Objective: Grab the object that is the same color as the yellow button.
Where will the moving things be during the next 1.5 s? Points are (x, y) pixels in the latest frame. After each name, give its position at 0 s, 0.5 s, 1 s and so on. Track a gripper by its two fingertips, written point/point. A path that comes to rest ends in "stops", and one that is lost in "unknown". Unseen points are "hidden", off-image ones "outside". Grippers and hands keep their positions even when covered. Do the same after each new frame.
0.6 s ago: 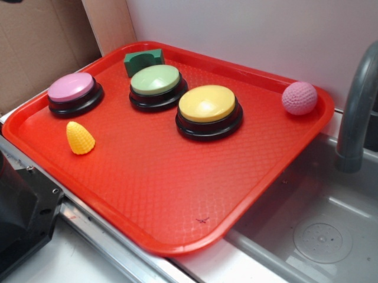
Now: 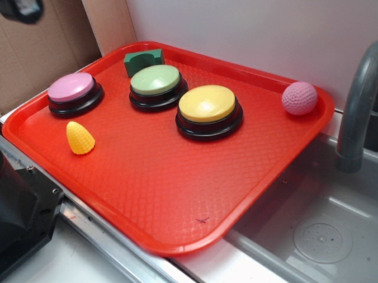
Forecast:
black robot gripper: (0, 13)/(27, 21) (34, 88)/(70, 97) (52, 117)/(84, 125) (66, 139)/(94, 149)

